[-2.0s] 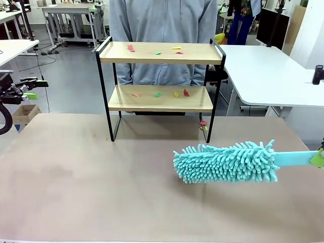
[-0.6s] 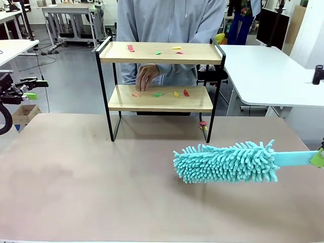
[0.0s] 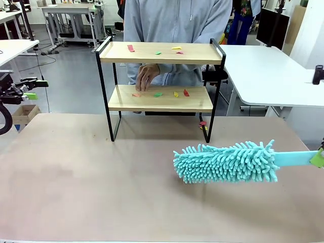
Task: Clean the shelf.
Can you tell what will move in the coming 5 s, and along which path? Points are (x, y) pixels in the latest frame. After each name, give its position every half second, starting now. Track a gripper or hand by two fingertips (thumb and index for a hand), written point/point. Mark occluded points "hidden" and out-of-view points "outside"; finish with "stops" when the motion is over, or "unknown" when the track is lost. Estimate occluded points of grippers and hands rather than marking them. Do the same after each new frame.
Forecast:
turquoise microfiber duster: (244, 162) (240, 159) (198, 127) (170, 106) (157, 100) (149, 94) (144, 88) (141, 85) (130, 84) (125, 87) (122, 91)
hand on the right: (141, 86)/(137, 90) (141, 86)/(137, 90) outside (187, 80)/(190, 86) outside outside outside outside outside outside outside
robot's right gripper: (314, 163)/(314, 165) (306, 160)/(306, 161) (256, 137)/(254, 138) (202, 120)/(199, 119) (190, 119)/(187, 118) (179, 111)/(175, 111) (156, 100)/(152, 99) (144, 90)/(140, 89) (123, 94)/(119, 93) (115, 96)/(111, 95) (117, 107)/(113, 107)

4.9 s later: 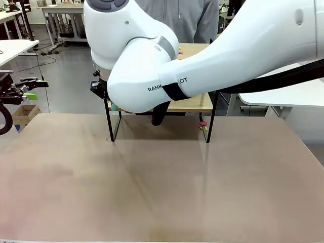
turquoise microfiber duster: (121, 90) (122, 93) (130, 95) (162, 97) (193, 98) (206, 97) (201, 95) (178, 92) (166, 114) (207, 165) (247, 172)
robot's right gripper: (117, 105)/(113, 105) (117, 108)/(113, 108) (128, 109)/(124, 109) (164, 116)/(160, 115) (203, 121)/(199, 120) (212, 119)/(208, 118) (208, 112)/(204, 111) (201, 112)/(197, 111) (212, 131)/(209, 132) (267, 171)/(265, 173) (321, 176)/(320, 178)

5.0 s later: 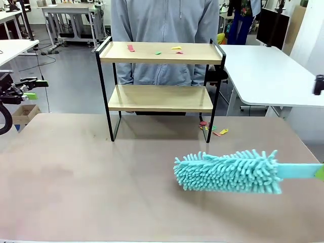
turquoise microfiber duster: (247, 172) (252, 171) (252, 171) (252, 171) (252, 171) (252, 171) (247, 167) (216, 140) (165, 83) (147, 58) (138, 43)
hand on the right: outside outside outside (157, 24)/(155, 30) (146, 36)/(143, 41) (143, 39)/(140, 44) (143, 39)/(140, 43) (148, 30)/(147, 37) (180, 7)/(177, 13) outside outside
robot's right gripper: (321, 176)/(320, 178) outside outside outside outside outside outside (292, 145)/(291, 147) (211, 79)/(207, 79) (192, 70)/(188, 69) (188, 62)/(183, 61)

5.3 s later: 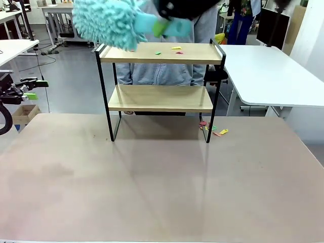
turquoise microfiber duster: (123, 21) (115, 15) (116, 28) (110, 35) (117, 38) (126, 41) (151, 43) (195, 46) (221, 48) (230, 34) (243, 11)
pink paper strip: (131, 48) (131, 48) (131, 48) (131, 48) hidden hidden hidden hidden hidden (220, 57) (220, 57)
green paper scrap: (158, 53) (158, 53) (158, 53) (158, 53) (158, 53) (158, 53) hidden hidden hidden (219, 58) (219, 58)
yellow paper scrap: (177, 48) (177, 48) (177, 48) (177, 48) (177, 48) (177, 48) (177, 48) hidden hidden (218, 125) (218, 125)
magenta paper scrap: (179, 53) (179, 53) (179, 53) (179, 53) (179, 53) (179, 53) (179, 53) hidden hidden hidden (219, 117)
robot's right gripper: (157, 27)/(151, 26) (129, 19)/(123, 18) (123, 40)/(118, 40) (109, 42)/(104, 42) (110, 52)/(105, 51) (118, 52)/(113, 52) (155, 54)/(150, 53) (214, 67)/(209, 66) (239, 61)/(233, 61) (237, 58)/(231, 58) (265, 16)/(258, 16)

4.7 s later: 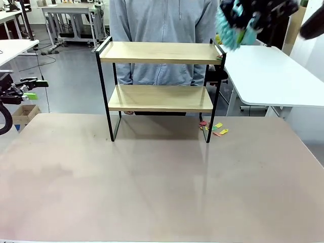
turquoise microfiber duster: (235, 24) (248, 3) (201, 19) (211, 143) (233, 199) (231, 199) (231, 199) (231, 199) (231, 199) (221, 179) (206, 132)
robot's left gripper: (37, 97)/(48, 85) (37, 97)/(48, 85) (37, 97)/(48, 85) (37, 97)/(48, 85) (37, 97)/(48, 85) (37, 97)/(48, 85) (37, 97)/(48, 85) (37, 97)/(48, 85) (37, 97)/(48, 85) (40, 100)/(52, 88) (46, 106)/(59, 93)
robot's right gripper: (246, 39)/(240, 39) (265, 11)/(258, 10) (259, 38)/(255, 36) (300, 139)/(299, 140) (318, 184)/(320, 187) (317, 184)/(319, 188) (317, 184)/(319, 188) (317, 184)/(319, 188) (317, 184)/(319, 188) (300, 161)/(301, 164) (274, 124)/(275, 126)

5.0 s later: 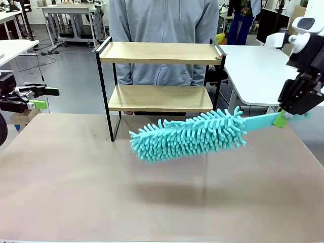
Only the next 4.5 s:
turquoise microfiber duster: (206, 132) (200, 125) (195, 117) (193, 113) (196, 114) (194, 115) stops
robot's left gripper: (46, 106)/(59, 93) (55, 112)/(65, 100) (63, 120)/(71, 107) (81, 121)/(88, 104) (106, 127)/(112, 111) (121, 127)/(127, 111) (135, 128)/(139, 111) (151, 128)/(155, 112) (159, 123)/(161, 116) (161, 121)/(161, 118)
robot's right gripper: (274, 124)/(275, 126) (271, 119)/(272, 121) (260, 117)/(261, 119) (253, 118)/(255, 119) (255, 119)/(256, 121) stops

